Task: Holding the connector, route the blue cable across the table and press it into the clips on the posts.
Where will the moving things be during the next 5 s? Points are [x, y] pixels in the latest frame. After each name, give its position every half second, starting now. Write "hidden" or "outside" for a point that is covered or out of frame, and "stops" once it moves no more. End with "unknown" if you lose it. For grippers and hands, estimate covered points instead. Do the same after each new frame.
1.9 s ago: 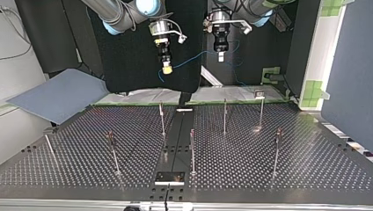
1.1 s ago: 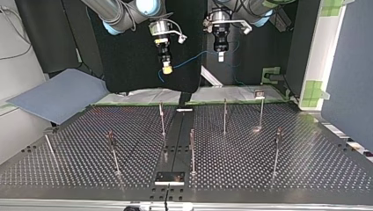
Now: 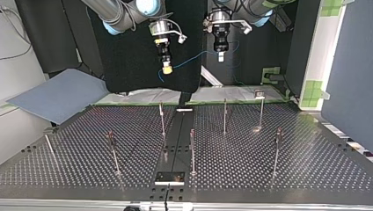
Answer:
blue cable with connector: [214, 54] [214, 54] [214, 54] [214, 54] [214, 54] [214, 54] [214, 53] [214, 51] [217, 50] [219, 48] [224, 55]
robot's right gripper: [168, 70] [168, 70] [168, 70] [168, 70] [168, 70] [168, 70] [168, 70] [168, 70] [173, 63] [173, 56] [183, 63]

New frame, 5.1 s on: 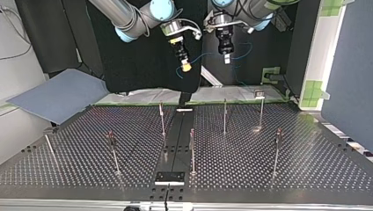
blue cable with connector: [226, 57] [231, 67] [239, 73] [245, 80] [251, 87] [255, 96] [262, 106] [268, 116] [270, 122] [271, 126] [271, 128]
robot's left gripper: [226, 62] [238, 73] [253, 78] [264, 87] [274, 92] [280, 100] [291, 112] [303, 126] [303, 136] [301, 141] [312, 152]
robot's right gripper: [186, 66] [190, 80] [198, 87] [204, 94] [209, 103] [215, 113] [222, 121] [228, 135] [236, 137] [235, 138] [229, 141]

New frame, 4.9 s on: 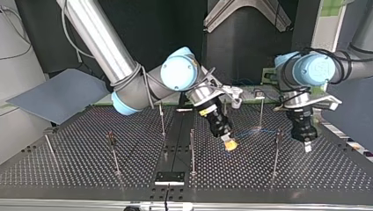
robot's left gripper: [308, 150] [304, 160] [304, 158] [307, 157] [313, 151] [311, 133] [302, 120] [294, 123] [274, 122] [266, 131] [258, 140]
robot's right gripper: [231, 141] [224, 144] [218, 146] [211, 145] [213, 144] [218, 142] [225, 138] [223, 140] stops

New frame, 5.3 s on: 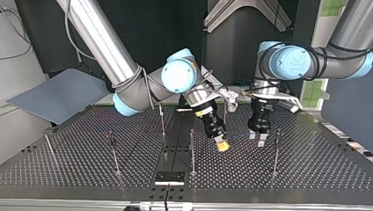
blue cable with connector: [266, 128] [266, 127] [264, 119] [260, 112] [257, 107] [256, 105] [254, 106] [253, 106] [252, 107] [250, 108] [249, 112]
robot's left gripper: [257, 141] [260, 139] [257, 122] [245, 103] [241, 103] [237, 101] [235, 104] [235, 104] [235, 109] [238, 114] [241, 122]
robot's right gripper: [223, 142] [223, 141] [219, 133] [214, 120] [206, 109] [202, 103] [200, 106] [200, 106] [197, 107] [192, 110] [186, 113]

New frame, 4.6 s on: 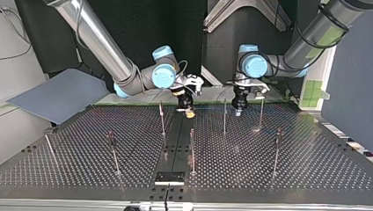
robot's left gripper: [238, 115] [243, 122] [246, 117] [242, 107] [237, 97] [221, 98] [208, 103] [208, 105] [205, 111] stops
robot's right gripper: [191, 111] [186, 113] [185, 114] [185, 114] [184, 114] [182, 115] stops

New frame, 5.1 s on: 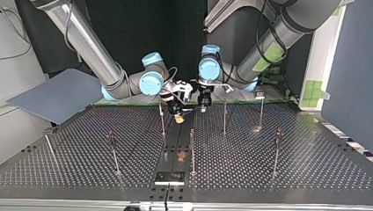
blue cable with connector: [246, 112] [244, 112] [240, 113] [238, 113] [235, 114] [233, 115] [233, 116] [232, 118] [231, 119] stops
robot's left gripper: [203, 111] [206, 111] [206, 117] [204, 121] [203, 130] [205, 137] [206, 140] [210, 149] [211, 153] [214, 151] [216, 144]
robot's right gripper: [181, 116] [177, 121] [168, 118] [164, 120] [158, 129] [151, 132] [154, 130] [152, 132] [146, 138] [142, 140] [141, 141]

